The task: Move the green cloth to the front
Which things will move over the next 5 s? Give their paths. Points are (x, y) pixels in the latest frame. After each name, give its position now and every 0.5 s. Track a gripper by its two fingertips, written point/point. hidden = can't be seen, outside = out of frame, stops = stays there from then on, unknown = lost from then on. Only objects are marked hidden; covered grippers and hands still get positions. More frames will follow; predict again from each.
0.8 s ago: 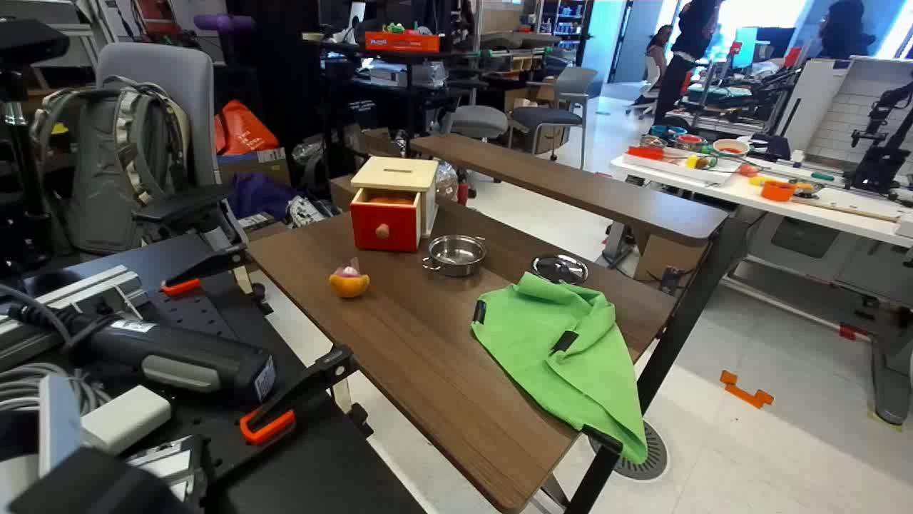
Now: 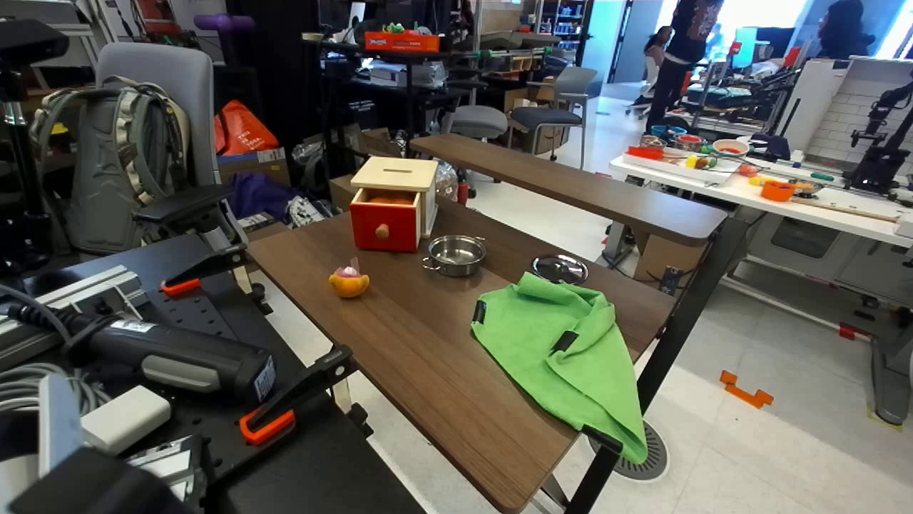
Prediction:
green cloth: (564, 356) (564, 356) (564, 356) (564, 356) (564, 356) (564, 356) (564, 356) (564, 356) (562, 357) (549, 367) (522, 381)
gripper: outside (479, 80)/(422, 69) (549, 181)/(499, 160) (570, 245)/(524, 217) (590, 279)/(542, 247) (579, 338)/(537, 300) (576, 352)/(534, 314) (581, 347)/(540, 310) (578, 351)/(538, 316) (560, 373)/(519, 336) (534, 385)/(490, 348)

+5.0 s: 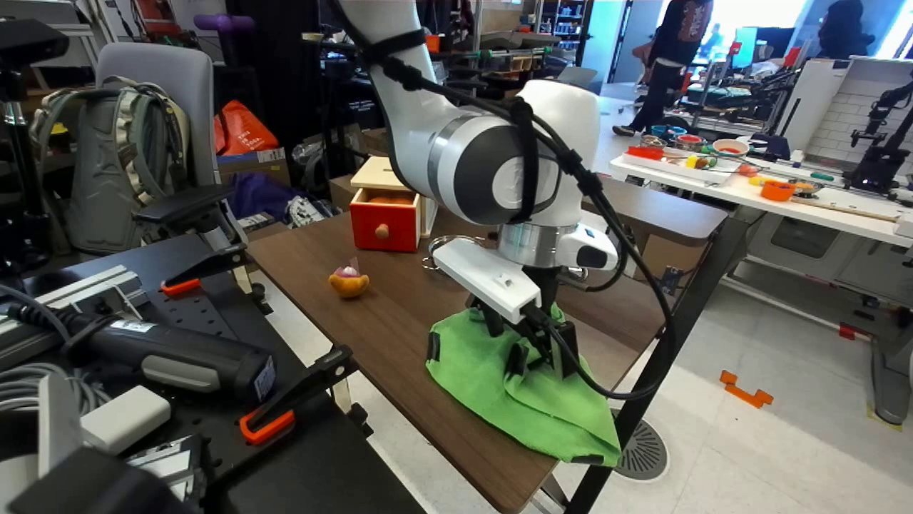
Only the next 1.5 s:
green cloth: (522, 381) (488, 382) (461, 379) (453, 375)
gripper: (534, 385)/(490, 348) (504, 384)/(457, 353) (468, 374)/(424, 346) (471, 349)/(429, 321)

